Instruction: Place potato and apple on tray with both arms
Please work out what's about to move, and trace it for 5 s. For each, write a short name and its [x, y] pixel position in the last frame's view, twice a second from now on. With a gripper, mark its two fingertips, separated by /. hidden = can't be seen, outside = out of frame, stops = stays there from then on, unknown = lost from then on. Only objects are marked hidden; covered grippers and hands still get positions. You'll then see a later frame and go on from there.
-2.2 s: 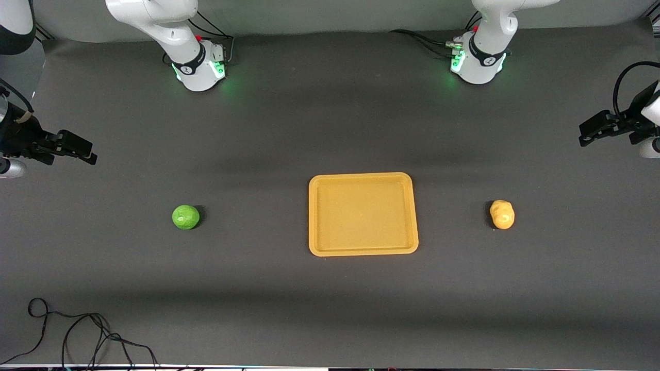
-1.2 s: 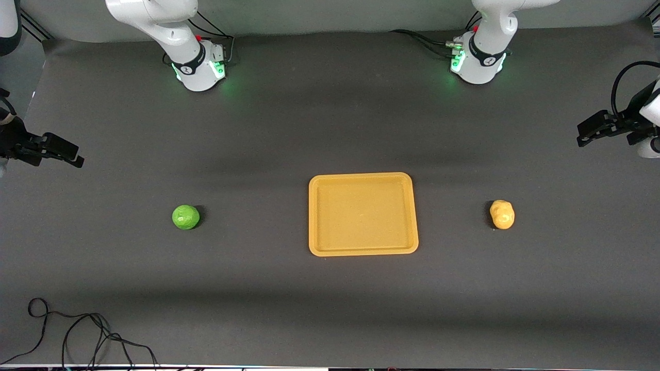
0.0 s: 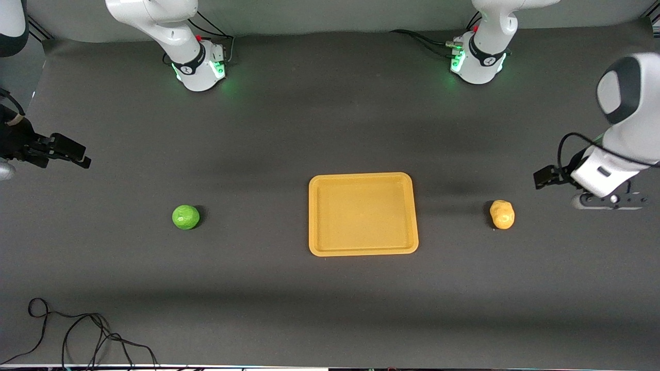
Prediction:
yellow potato: [502, 214] [502, 214] [502, 214] [502, 214] [496, 210] [490, 206] [484, 202] hidden hidden hidden hidden
robot's left gripper: [539, 185]/[576, 185] [510, 209]/[541, 210] [493, 214]/[522, 216] [489, 212]/[516, 214] [493, 214]/[512, 215] [503, 208]/[524, 209] [468, 198]/[490, 196] [410, 199]/[431, 196] [390, 206]/[410, 203] stops
robot's right gripper: [49, 164]/[87, 165] [49, 166]/[87, 167] [74, 175]/[111, 175] [112, 195]/[143, 194] [153, 200]/[182, 198] [165, 204]/[192, 202] [166, 210]/[193, 208] [170, 217]/[196, 214] [170, 223]/[191, 221] [164, 220]/[187, 217] [179, 217]/[203, 214]

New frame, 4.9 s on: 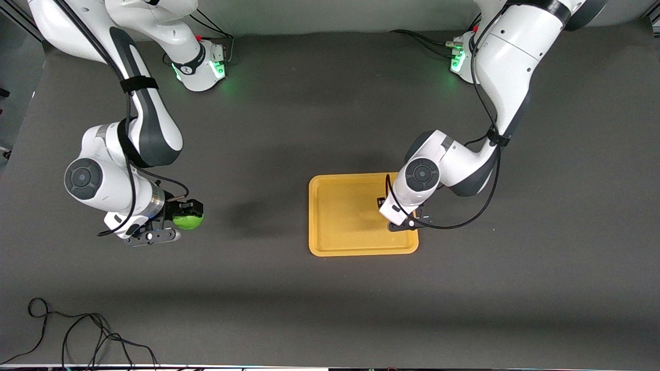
green apple: [188, 215] [230, 214] [272, 213] [309, 212] [340, 211] [355, 211] [352, 211] stops
robot's left gripper: [387, 207]/[406, 204] [384, 210]/[412, 206] [429, 214]/[461, 209] [520, 190]/[559, 188] [550, 156]/[593, 155] [564, 145]/[607, 144] [567, 141]/[611, 140] [562, 137]/[605, 136] stops
robot's right gripper: [175, 217]/[199, 214] [198, 215]/[222, 213] [242, 216]/[266, 214] [308, 213]/[332, 211] [344, 212]/[366, 211] [340, 214]/[362, 212] [337, 212]/[359, 211] [334, 212]/[361, 211] [303, 221]/[334, 223] [231, 221]/[264, 224] [153, 194]/[189, 200]

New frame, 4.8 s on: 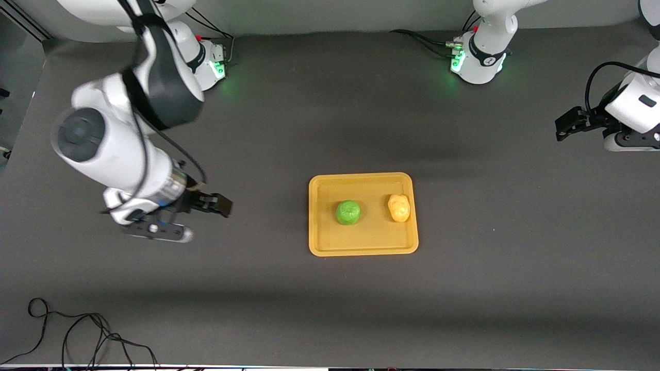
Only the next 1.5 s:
robot's right gripper: [193, 210]/[228, 214] [111, 180]/[147, 185] [78, 163]/[116, 166] [60, 152]/[98, 156]

